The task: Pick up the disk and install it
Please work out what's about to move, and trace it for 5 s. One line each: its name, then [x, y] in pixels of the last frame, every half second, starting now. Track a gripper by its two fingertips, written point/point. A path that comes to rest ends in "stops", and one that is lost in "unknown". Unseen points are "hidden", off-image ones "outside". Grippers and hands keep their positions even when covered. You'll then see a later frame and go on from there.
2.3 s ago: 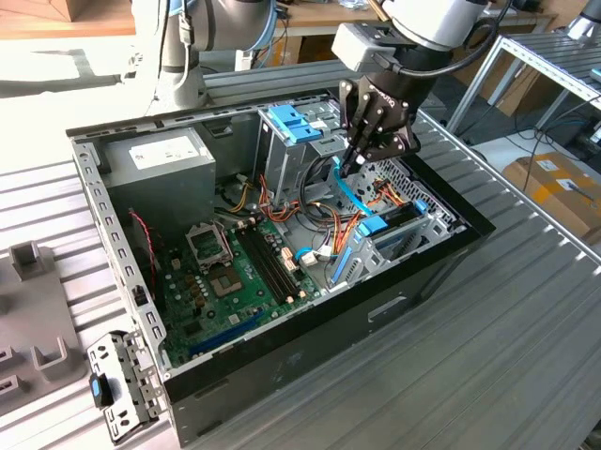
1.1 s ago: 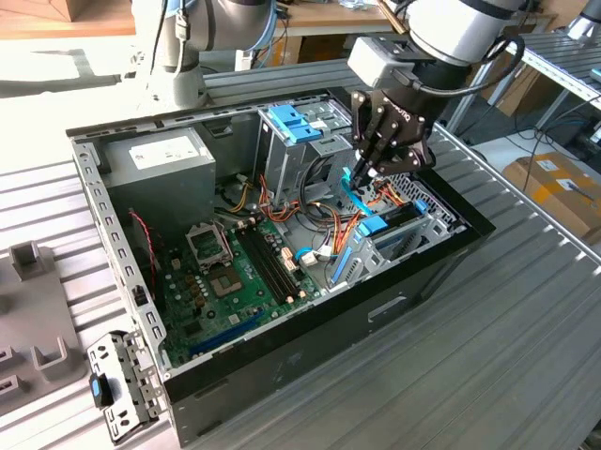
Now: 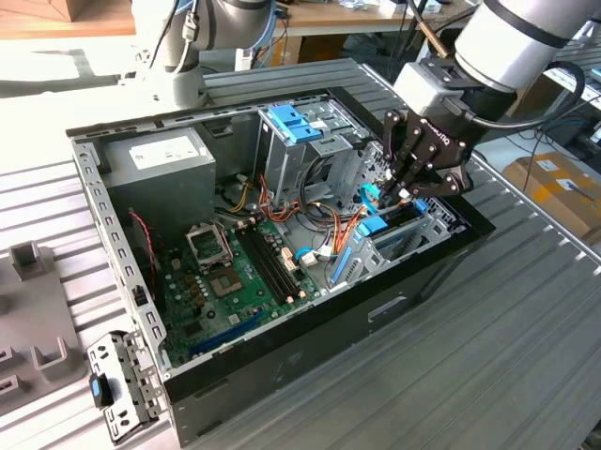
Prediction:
gripper: [387, 196]/[390, 200] [395, 197]/[398, 201] [395, 201]/[398, 205] [393, 206]/[395, 209] [392, 207]/[395, 211] [399, 200]/[401, 204] stops

